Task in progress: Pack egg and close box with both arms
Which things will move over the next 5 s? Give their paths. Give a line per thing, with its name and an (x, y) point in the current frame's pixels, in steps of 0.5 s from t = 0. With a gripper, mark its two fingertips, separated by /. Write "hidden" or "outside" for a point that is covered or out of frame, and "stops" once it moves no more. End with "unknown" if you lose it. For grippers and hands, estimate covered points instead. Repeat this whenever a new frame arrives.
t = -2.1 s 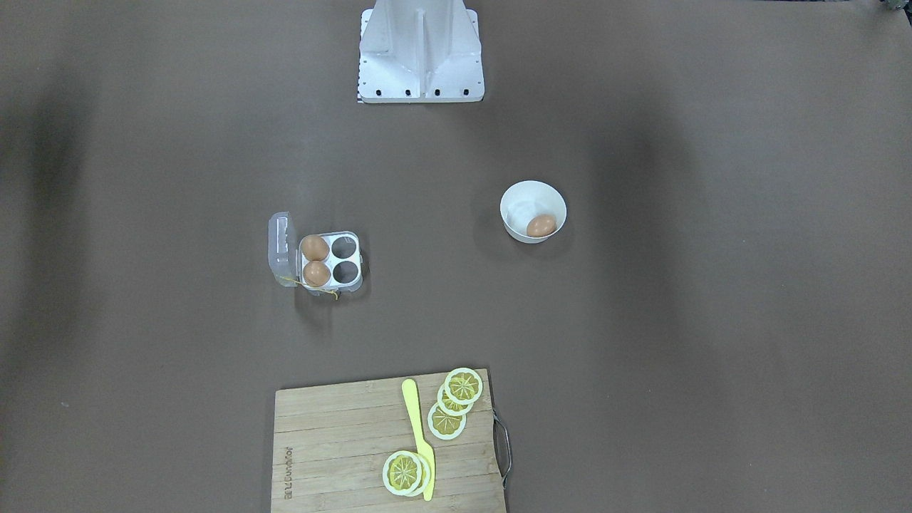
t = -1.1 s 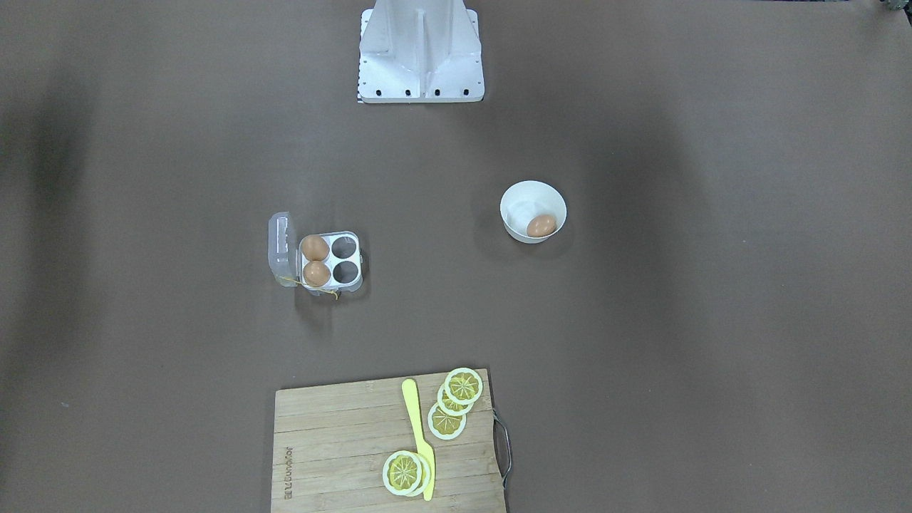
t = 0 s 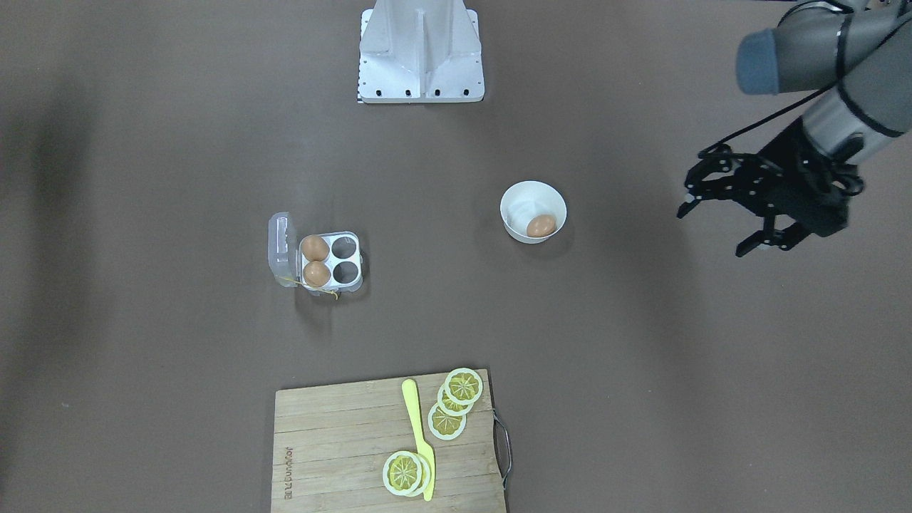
robot's left gripper: (727, 251)/(673, 215) (622, 237)/(575, 202) (585, 225)/(547, 198) (571, 222)/(538, 197) (561, 230)/(529, 207) (559, 237)/(529, 214) (559, 236)/(529, 214) (549, 227)/(521, 205) stops

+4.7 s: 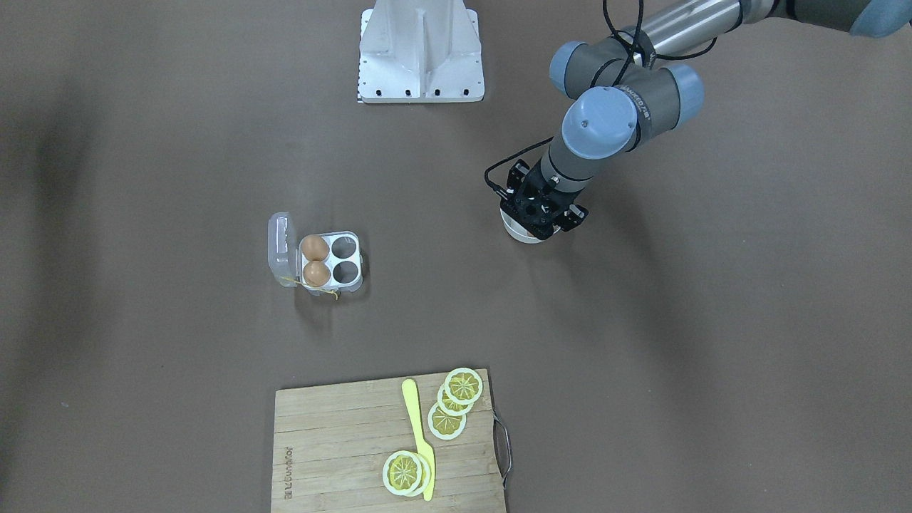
brown egg: hidden hidden hidden hidden hidden (528, 209) (460, 223) (392, 237) (362, 251) (347, 260) (343, 263)
robot's left gripper: (547, 225)/(519, 202) (546, 225)/(519, 202) (545, 234)/(519, 212) (539, 232)/(521, 217) (536, 223)/(518, 207) (527, 213)/(507, 195) (452, 231)/(430, 212) (391, 245)/(370, 225) (366, 261)/(346, 242) (362, 273)/(343, 254) (357, 267)/(339, 249)

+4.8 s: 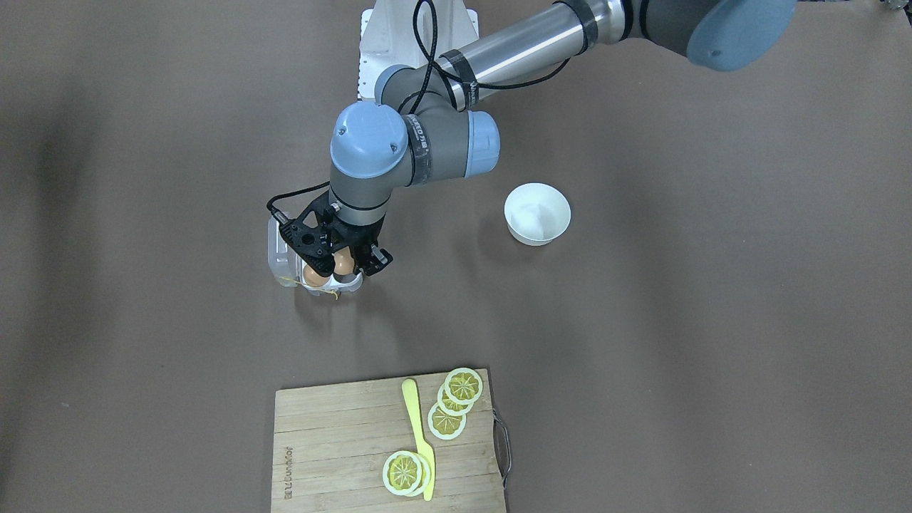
robot's left gripper: (358, 270)/(339, 251) (356, 265)/(339, 247) (360, 269)/(324, 235) (383, 295)/(338, 260) (551, 325)/(489, 291) (795, 296)/(732, 266) outside/(884, 216) outside outside outside outside
robot's right gripper: outside outside outside outside outside outside (33, 235)/(12, 245) (130, 229)/(130, 229) (190, 248)/(190, 248) (235, 260)/(235, 260) (255, 266)/(255, 266)

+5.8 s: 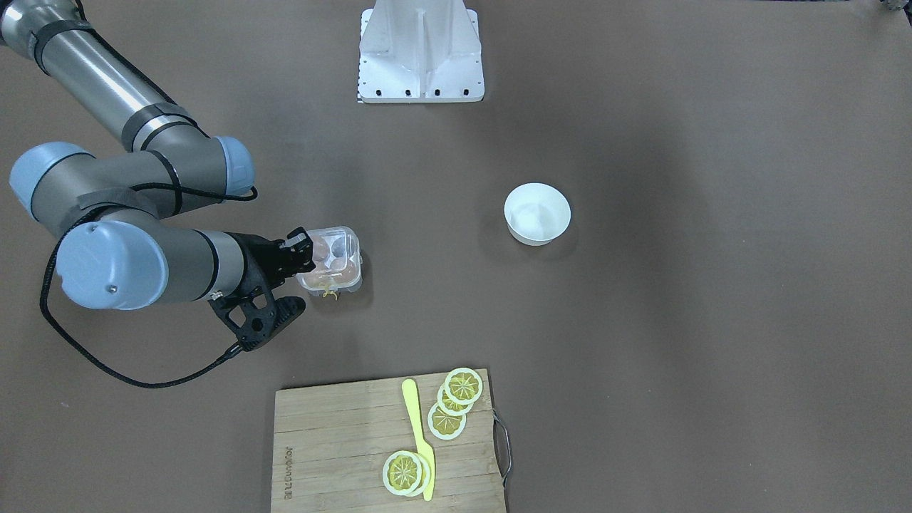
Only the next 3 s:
robot's right gripper: (302, 266)/(302, 266) (245, 308)/(221, 322) (68, 323)/(0, 346) outside outside outside outside

